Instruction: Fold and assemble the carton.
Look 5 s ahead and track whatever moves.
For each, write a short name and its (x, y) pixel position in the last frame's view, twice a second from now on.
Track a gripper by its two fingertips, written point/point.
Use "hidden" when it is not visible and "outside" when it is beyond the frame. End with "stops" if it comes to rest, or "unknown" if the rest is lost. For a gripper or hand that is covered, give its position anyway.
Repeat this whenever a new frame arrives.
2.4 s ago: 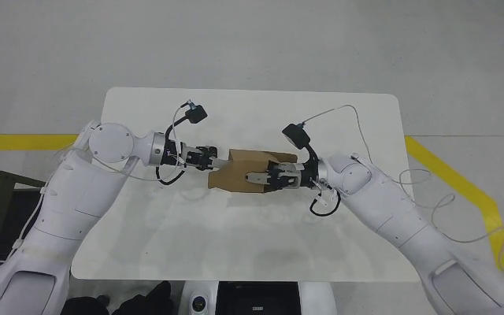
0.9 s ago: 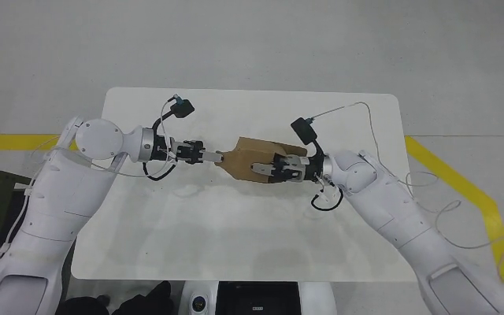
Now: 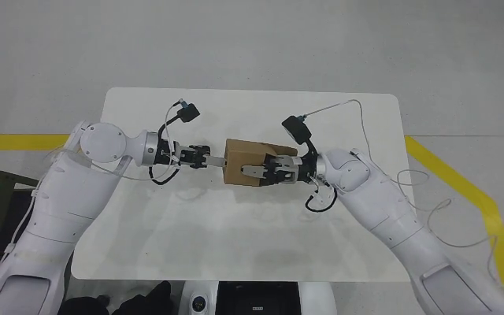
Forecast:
brown cardboard carton: (254, 162) (253, 162) (252, 162) (251, 161) (252, 162) (253, 165) (254, 171) (251, 171) (250, 170) (256, 170) (264, 171)
robot's left gripper: (210, 158)/(227, 164) (215, 161)/(230, 166) (218, 162)/(232, 166) (219, 162)/(232, 163) (221, 163)/(232, 162) (209, 153)/(221, 153) (202, 145)/(216, 155) (196, 148)/(213, 164) (193, 148)/(212, 166) (195, 148)/(215, 169) (194, 148)/(215, 169)
robot's right gripper: (241, 169)/(241, 169) (240, 169)/(240, 168) (239, 169)/(239, 168) (239, 168)/(239, 167) (239, 167)/(239, 167) (242, 170)/(242, 169) (241, 174)/(241, 174) (237, 169)/(238, 169) (242, 172)/(244, 171) (257, 171)/(259, 167) (264, 174)/(266, 171)

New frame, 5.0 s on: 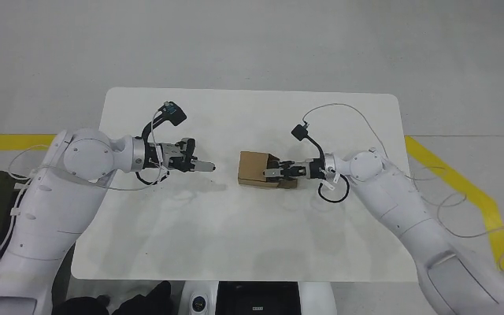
robot's left gripper: (194, 148)/(215, 169) (194, 148)/(215, 169) (195, 146)/(218, 171) (213, 130)/(227, 170) (227, 139)/(232, 188) (231, 143)/(233, 191) (230, 144)/(233, 191) (229, 145)/(235, 191) (242, 145)/(245, 191) (248, 150)/(250, 195) (247, 152)/(251, 197)
robot's right gripper: (264, 174)/(266, 171) (272, 172)/(274, 169) (275, 169)/(275, 169) (275, 169)/(275, 169) (275, 169)/(275, 169) (275, 169)/(275, 169) (275, 174)/(275, 174) (281, 188)/(281, 188) (273, 188)/(273, 188) (263, 179)/(264, 179) (267, 177)/(267, 177)

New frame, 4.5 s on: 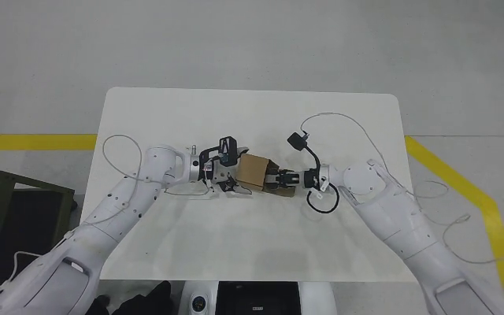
robot's right gripper: (263, 179)/(264, 179) (267, 177)/(267, 177) (280, 170)/(280, 170) (267, 174)/(267, 174) (257, 177)/(258, 177) (265, 175)/(265, 175) (288, 176)/(293, 178) (291, 186)/(297, 189) (282, 186)/(288, 188) (275, 181)/(281, 184) (262, 181)/(268, 182)

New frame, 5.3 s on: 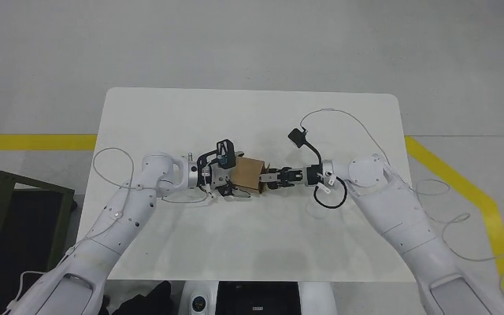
robot's right gripper: (260, 178)/(266, 179) (262, 178)/(265, 180) (261, 180)/(263, 182) (264, 180)/(267, 182) (267, 182)/(270, 183) (261, 182)/(264, 182) (257, 180)/(262, 181) (264, 185)/(266, 185) (262, 194)/(262, 194) (257, 192)/(257, 192) (267, 184)/(268, 184)

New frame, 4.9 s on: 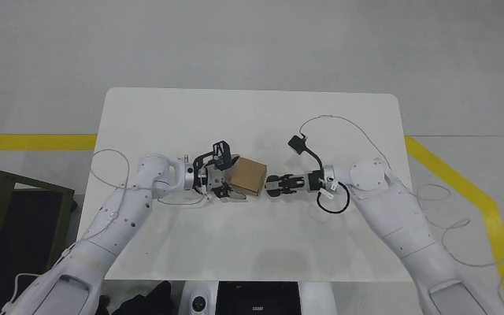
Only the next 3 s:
robot's left gripper: (238, 157)/(245, 200) (213, 137)/(225, 181) (173, 108)/(195, 149) (154, 91)/(179, 131) stops
robot's right gripper: (264, 187)/(264, 187) (281, 174)/(284, 168) (319, 155)/(326, 124) (345, 134)/(371, 96) (348, 131)/(376, 93) stops

